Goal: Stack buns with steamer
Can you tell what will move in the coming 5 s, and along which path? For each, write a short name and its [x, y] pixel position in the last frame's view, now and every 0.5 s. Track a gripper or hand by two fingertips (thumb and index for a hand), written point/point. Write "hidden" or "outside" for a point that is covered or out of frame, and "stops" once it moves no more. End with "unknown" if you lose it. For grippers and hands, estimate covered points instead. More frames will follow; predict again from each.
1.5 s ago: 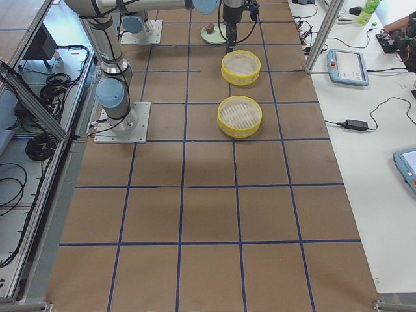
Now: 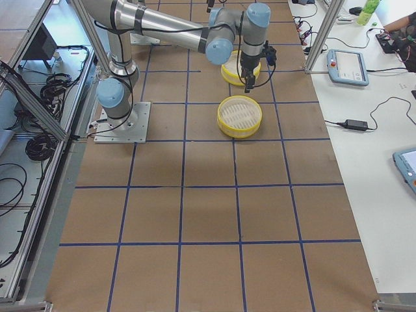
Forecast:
yellow steamer tray: [239, 116] [239, 116] [239, 116] [239, 116] [240, 116] [244, 110] [248, 103] [246, 87] [244, 70] [242, 57] [242, 58]
right gripper (near arm): [247, 92]/[248, 88] [246, 109]/[247, 104] [245, 125]/[246, 120] [245, 138]/[245, 132] [245, 135]/[246, 131] [248, 128]/[249, 125] [252, 120]/[253, 117] [249, 103]/[250, 100] [245, 83]/[246, 80] [242, 68]/[242, 66] [241, 69]/[242, 66]
left gripper (far arm): [208, 12]/[210, 10] [213, 21]/[215, 18] [218, 30]/[220, 25] [224, 37]/[226, 32] [230, 37]/[234, 33] [234, 41]/[240, 39] [236, 46]/[245, 46] [231, 41]/[240, 41] [225, 33]/[232, 33] [220, 27]/[225, 27] [219, 28]/[223, 27]

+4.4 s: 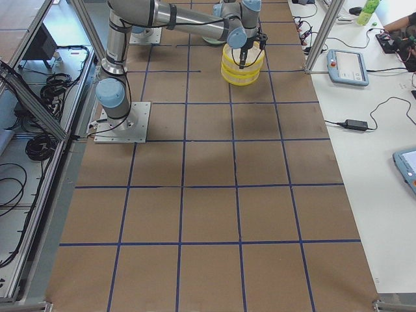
right gripper (near arm): [242, 68]/[242, 66] [241, 69]/[242, 66] [241, 70]/[241, 67] [240, 71]/[241, 68] [241, 72]/[241, 68] [244, 72]/[244, 68] [244, 69]/[244, 65] [238, 60]/[239, 56] [232, 50]/[233, 46] stops
left gripper (far arm): [221, 27]/[226, 27] [219, 27]/[223, 26] [224, 30]/[229, 30] [231, 34]/[236, 34] [238, 39]/[243, 39] [245, 45]/[252, 45] [250, 49]/[257, 49] outside outside outside outside
person's hand: outside outside outside outside outside outside outside outside [376, 7]/[375, 3] [364, 9]/[360, 5] [356, 10]/[350, 7]

